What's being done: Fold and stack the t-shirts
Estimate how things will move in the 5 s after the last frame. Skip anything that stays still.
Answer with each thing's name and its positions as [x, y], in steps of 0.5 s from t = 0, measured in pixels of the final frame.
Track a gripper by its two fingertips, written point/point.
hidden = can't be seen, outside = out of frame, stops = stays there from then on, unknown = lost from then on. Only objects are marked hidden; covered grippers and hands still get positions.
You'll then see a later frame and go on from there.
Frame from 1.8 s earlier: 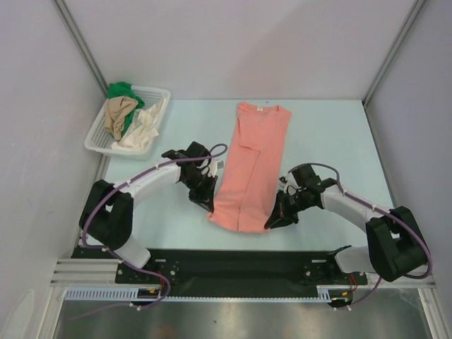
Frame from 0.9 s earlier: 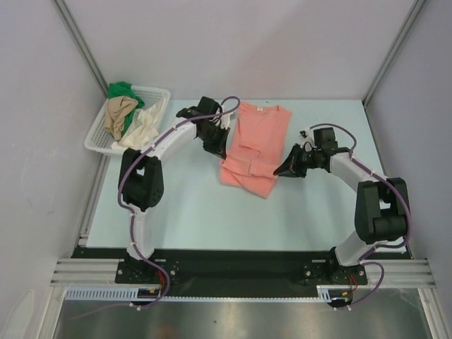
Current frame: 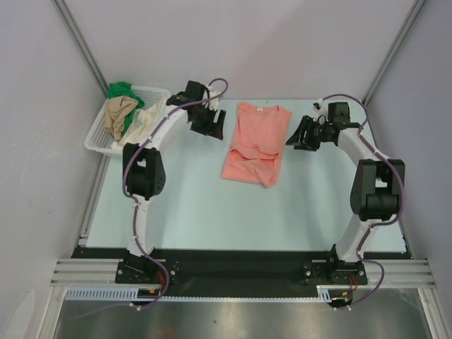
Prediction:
robot's left gripper: [208, 135]/[222, 139] [207, 168]/[215, 166] [213, 171]/[221, 169] [219, 172]/[226, 170] [223, 172]/[223, 172] [222, 173]/[222, 173] [208, 169]/[220, 167] [213, 176]/[223, 171] [220, 178]/[228, 174] [222, 178]/[228, 176] [226, 178]/[226, 178]
robot's right gripper: [286, 144]/[293, 148] [276, 180]/[281, 180] [265, 184]/[271, 183] [263, 185]/[267, 183] [266, 185]/[266, 185] [274, 188]/[274, 188] [273, 193]/[280, 193] [270, 190]/[278, 194] [267, 187]/[274, 192] [269, 187]/[273, 191] [272, 186]/[272, 186]

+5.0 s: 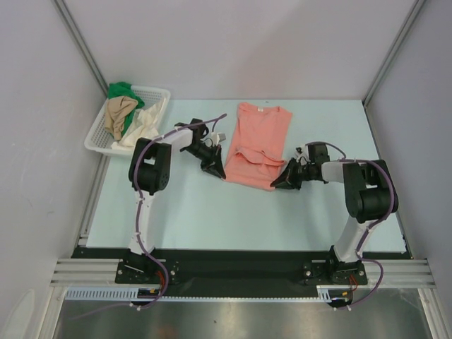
salmon pink t-shirt: [257, 146] [254, 148] [253, 151] [254, 148] [255, 143] [255, 143] [255, 143] [257, 143] [269, 141] [292, 135] [321, 127]
robot's left gripper: [226, 178]/[226, 178] [229, 166]/[229, 166] [227, 183]/[227, 183] [232, 144]/[232, 144] [217, 116]/[228, 118] [233, 142]/[241, 142] [234, 156]/[242, 157] [232, 157]/[240, 159] [224, 142]/[235, 146] [210, 130]/[222, 136] [210, 135]/[221, 142]
robot's right gripper: [272, 185]/[272, 185] [281, 164]/[281, 164] [282, 175]/[282, 175] [280, 148]/[280, 148] [275, 120]/[285, 123] [286, 130]/[296, 135] [273, 138]/[282, 143] [267, 140]/[274, 144] [270, 146]/[270, 146] [320, 124]/[320, 124] [336, 130]/[336, 130]

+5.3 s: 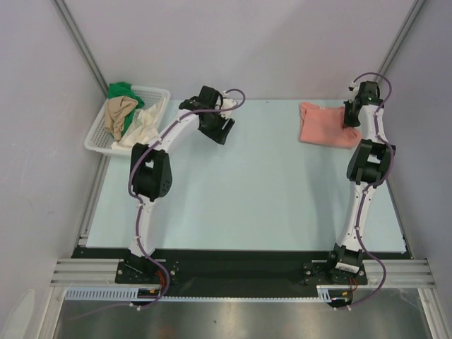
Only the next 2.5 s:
salmon pink t-shirt: [329, 126] [341, 122] [344, 120] [347, 118] stops
robot's left gripper: [213, 136]/[225, 144] [216, 137]/[227, 145] [219, 140]/[230, 149] [218, 142]/[229, 151] [217, 139]/[230, 150] [214, 118]/[231, 128]
robot's right gripper: [346, 127]/[346, 127] [358, 124]/[358, 124] [362, 119]/[362, 119] [365, 117]/[365, 117] [355, 115]/[374, 115] [318, 120]/[341, 119]

